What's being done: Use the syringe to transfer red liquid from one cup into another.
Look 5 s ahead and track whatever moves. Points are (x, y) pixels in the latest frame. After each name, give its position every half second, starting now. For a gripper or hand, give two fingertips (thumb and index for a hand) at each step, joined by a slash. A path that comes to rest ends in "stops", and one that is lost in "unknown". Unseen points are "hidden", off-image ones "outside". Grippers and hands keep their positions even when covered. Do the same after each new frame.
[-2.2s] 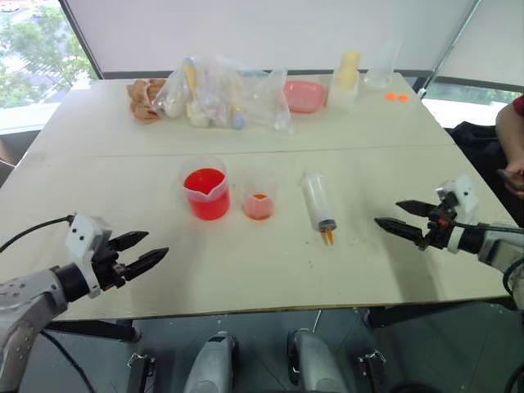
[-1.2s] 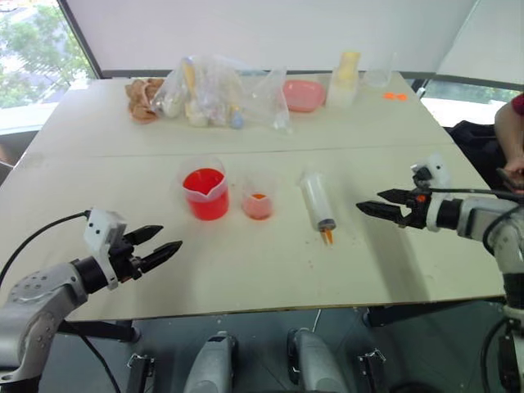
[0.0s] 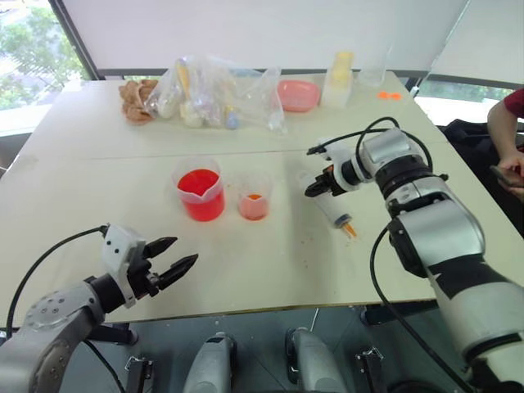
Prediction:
clear syringe with orange tip: (326, 200) (311, 96) (258, 94) (197, 125) (186, 140) (185, 147) (185, 149) (188, 147) (190, 146) (192, 143) (191, 140)
left gripper: (178, 238)/(199, 255) (152, 222)/(172, 236) (128, 206)/(150, 219) (107, 191)/(131, 203) (128, 147)/(151, 162) (162, 82)/(184, 104) (159, 74)/(181, 100) (156, 82)/(173, 104) (173, 87)/(179, 102) (178, 87)/(181, 97) (176, 78)/(178, 89)
right gripper: (305, 194)/(315, 180) (290, 82)/(316, 65) (236, 75)/(267, 61) (173, 102)/(206, 92) (163, 122)/(192, 110) (161, 132)/(188, 119) (162, 135)/(187, 122) (167, 133)/(193, 121) (170, 133)/(195, 122) stops

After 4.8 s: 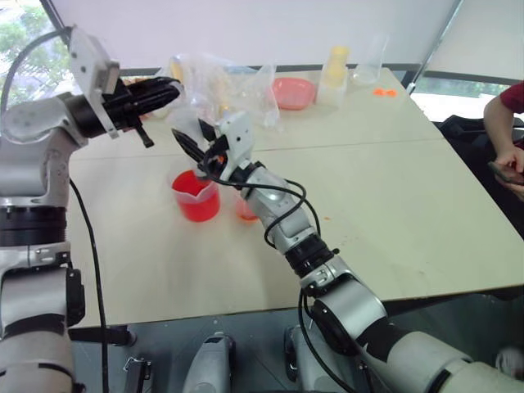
clear syringe with orange tip: (192, 140) (190, 139) (186, 143) (199, 112) (219, 90) (235, 105) (251, 121) (259, 131) (258, 133) (252, 136) (260, 120)
left gripper: (178, 80)/(180, 91) (173, 74)/(174, 86) (145, 52)/(165, 84) (119, 107)/(141, 128) (135, 120)/(157, 138) (180, 88)/(201, 111) (225, 55)/(244, 84) (252, 52)/(264, 75) (259, 64)/(261, 71) (252, 72)/(254, 80) (241, 78)/(246, 90)
right gripper: (172, 129)/(198, 119) (171, 131)/(197, 121) (166, 135)/(192, 124) (180, 98)/(211, 94) (201, 71)/(235, 74) (218, 89)/(250, 90) (235, 107)/(266, 107) (244, 118)/(272, 117) (243, 121)/(270, 119) (236, 123)/(264, 120) (245, 98)/(275, 98)

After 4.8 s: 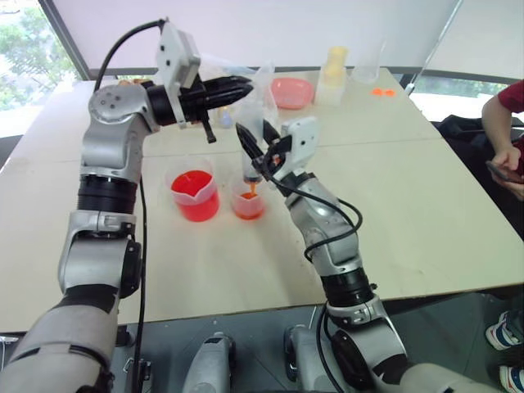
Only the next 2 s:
clear syringe with orange tip: (252, 138) (271, 93) (308, 105) (337, 182) (323, 210)
left gripper: (251, 79)/(253, 88) (225, 77)/(236, 95) (222, 108)/(239, 132) (236, 185)/(254, 210) (229, 228)/(246, 255)
right gripper: (236, 123)/(264, 120) (259, 61)/(292, 66) (296, 74)/(322, 79) (322, 167)/(330, 162) (308, 196)/(316, 192)
person's hand: (511, 168)/(514, 187) (512, 168)/(515, 187) (515, 169)/(518, 188) (520, 171)/(521, 190) (522, 173)/(521, 192)

